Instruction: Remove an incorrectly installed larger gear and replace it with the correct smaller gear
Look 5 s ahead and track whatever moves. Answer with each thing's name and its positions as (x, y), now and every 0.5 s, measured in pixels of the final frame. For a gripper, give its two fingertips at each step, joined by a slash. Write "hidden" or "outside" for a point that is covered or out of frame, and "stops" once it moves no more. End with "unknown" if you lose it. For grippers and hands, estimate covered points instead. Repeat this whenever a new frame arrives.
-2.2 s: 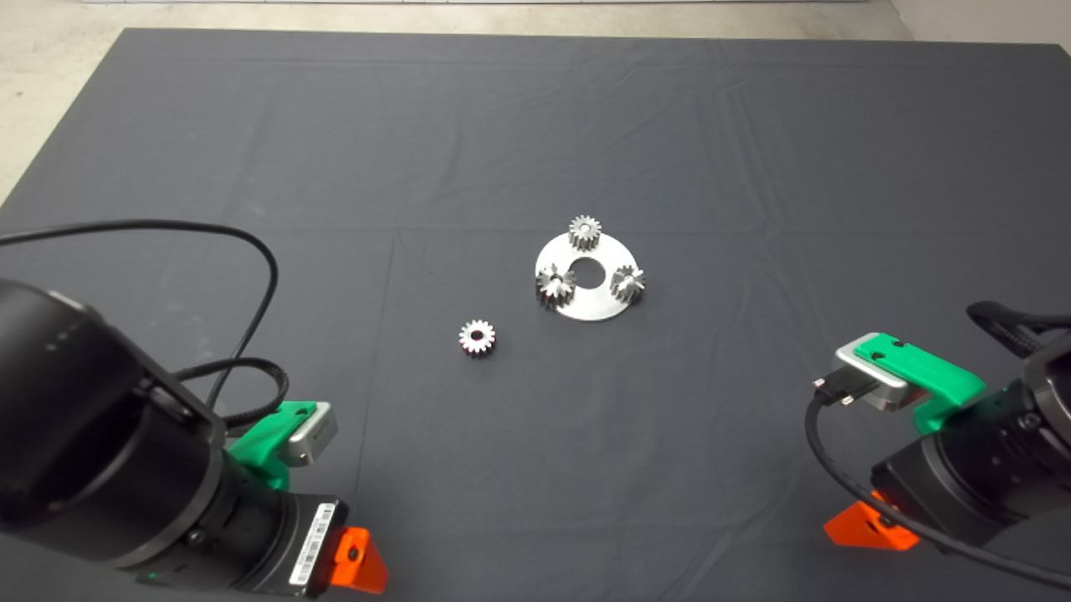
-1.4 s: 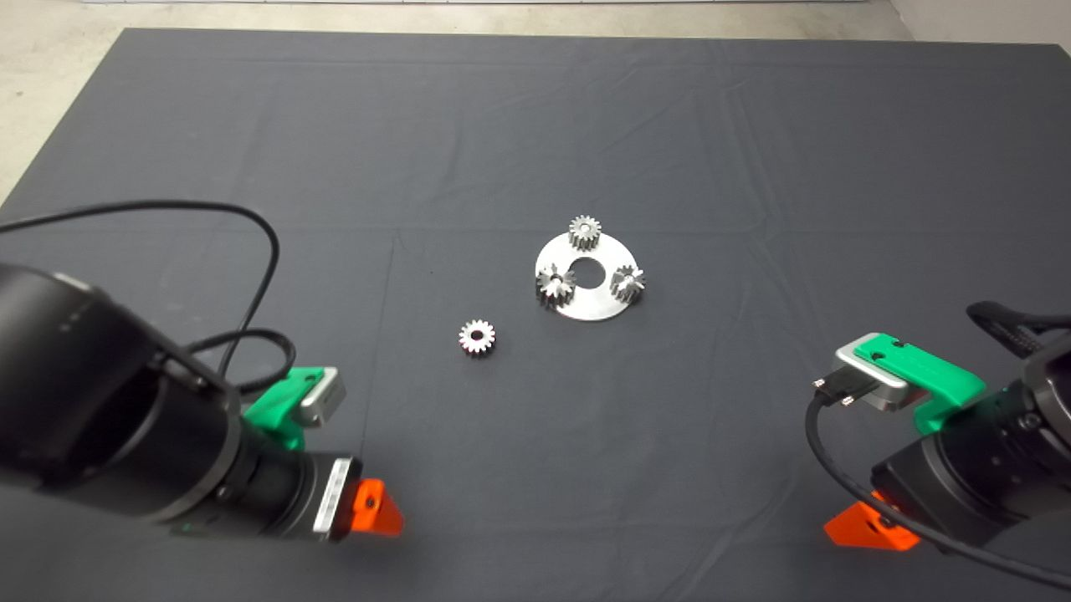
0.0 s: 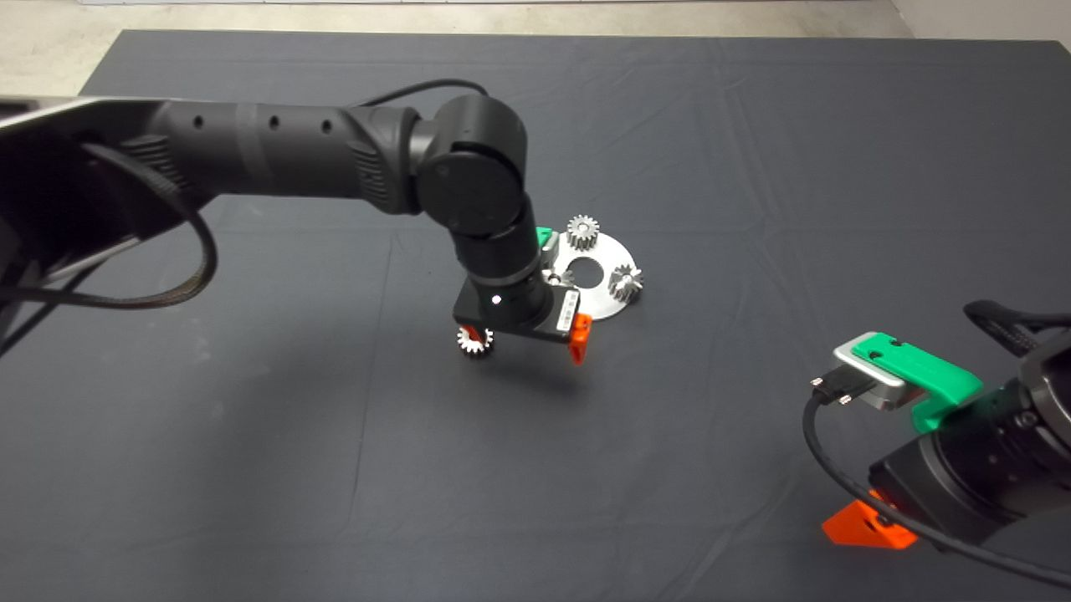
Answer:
left gripper: (579, 365)/(475, 344) (597, 341)/(504, 314) (591, 316)/(505, 291) (592, 304)/(505, 281) (597, 298)/(509, 277) (602, 295)/(514, 276) (594, 283)/(511, 266) (589, 287)/(507, 272) (592, 293)/(510, 277) stops

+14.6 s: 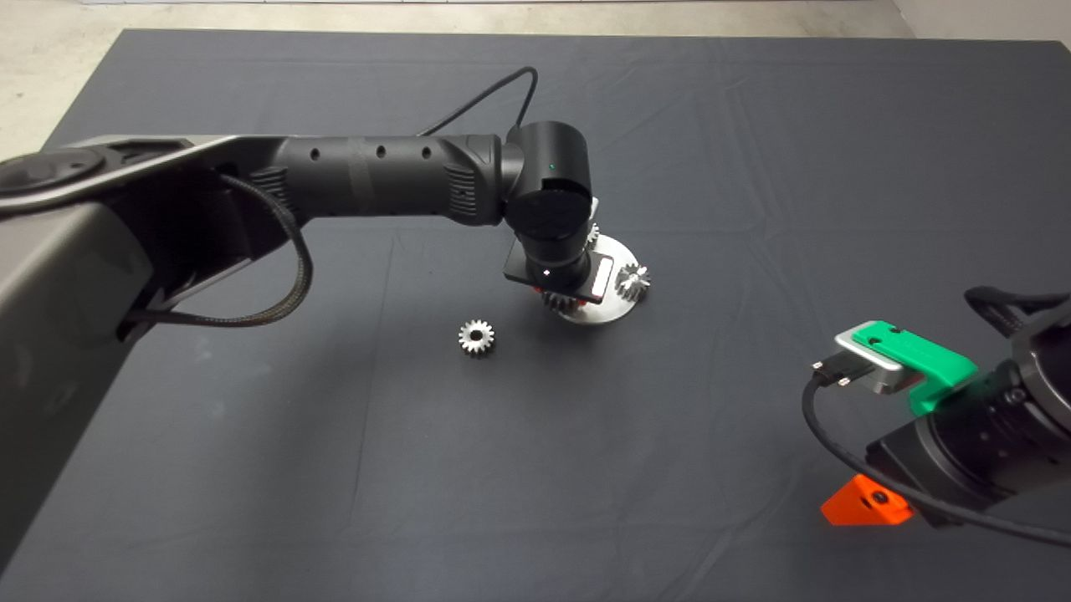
large silver gear: (562, 293) (558, 275) (554, 258) hidden hidden hidden hidden hidden hidden hidden hidden
left gripper: (579, 303)/(541, 291) (576, 286)/(537, 274) (573, 270)/(534, 258) (502, 310)/(461, 300) (421, 360)/(378, 351) (392, 380)/(347, 373) (417, 372)/(372, 367) (433, 373)/(388, 370) stops

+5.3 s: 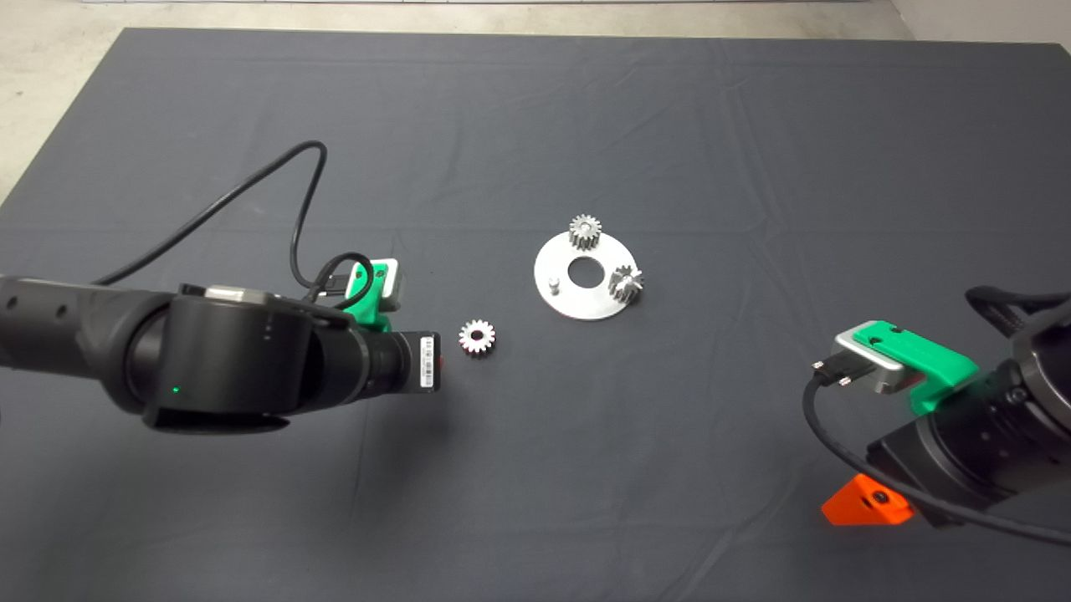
left gripper: (437, 371)/(393, 370) (435, 378)/(392, 376) (435, 379)/(392, 377) (435, 379)/(393, 377) (436, 379)/(392, 377) (443, 369)/(384, 367) (454, 337)/(377, 335) (478, 344)/(381, 336) (493, 353)/(397, 337) (527, 338)/(434, 318) (521, 338)/(430, 320)

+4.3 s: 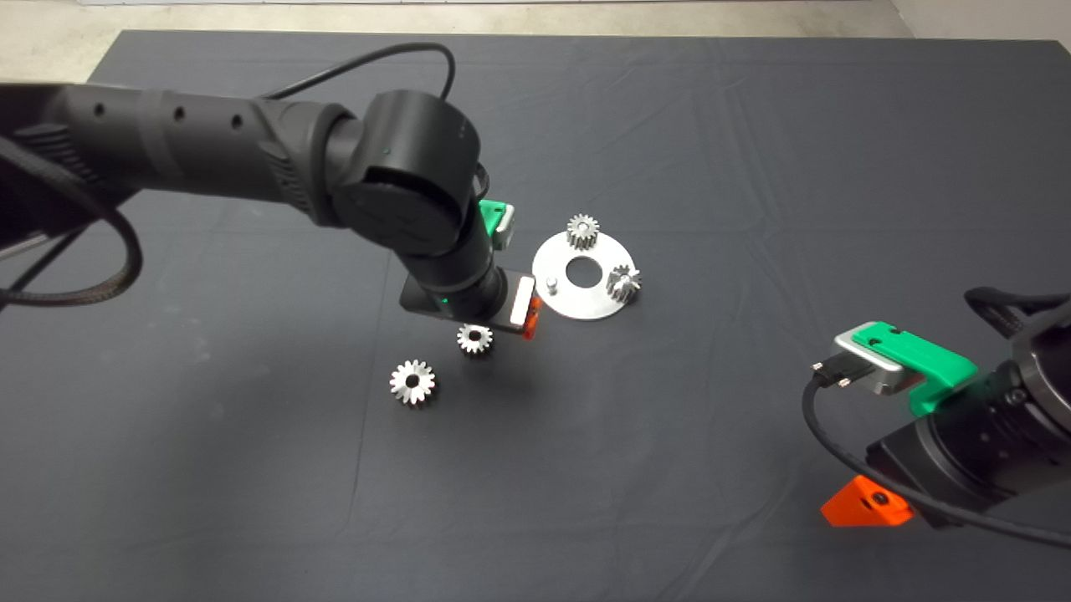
left gripper: (529, 338)/(435, 318) (523, 338)/(431, 319) (517, 338)/(427, 321) (512, 338)/(424, 323) (517, 348)/(430, 334) (518, 356)/(434, 339) (525, 353)/(440, 338) (524, 350)/(441, 337) (522, 348)/(441, 337) (519, 346)/(443, 336) (512, 344)/(447, 336)

